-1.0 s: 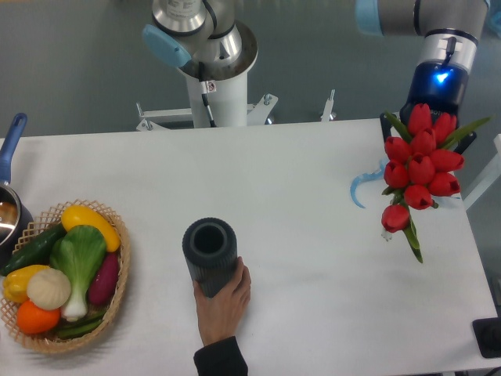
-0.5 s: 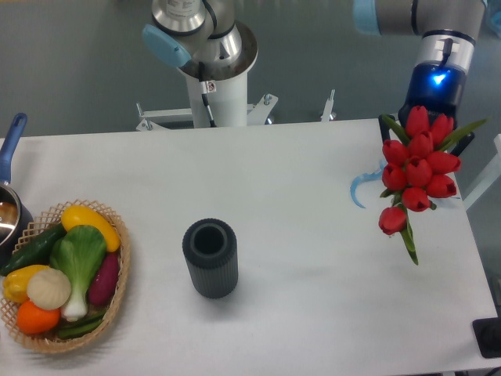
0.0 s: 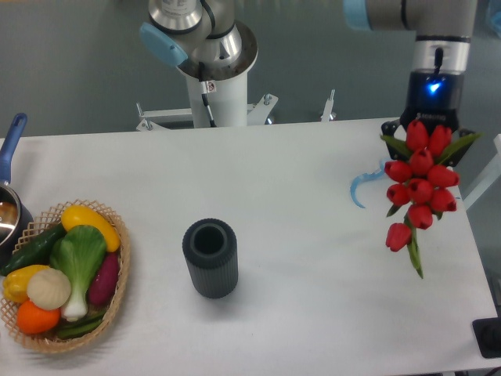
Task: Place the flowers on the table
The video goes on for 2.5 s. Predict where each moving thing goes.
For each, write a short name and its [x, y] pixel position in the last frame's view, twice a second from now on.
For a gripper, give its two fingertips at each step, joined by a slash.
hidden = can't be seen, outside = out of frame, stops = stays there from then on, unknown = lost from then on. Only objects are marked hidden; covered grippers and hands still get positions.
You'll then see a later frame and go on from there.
red tulip bouquet: [421, 183] [388, 205] [369, 243] [355, 257] [345, 252] [335, 246]
gripper: [433, 188]/[408, 185] [408, 197]/[387, 191] [388, 239]/[371, 229] [372, 266]/[357, 254] [387, 272]/[352, 246] [435, 233]/[392, 207]

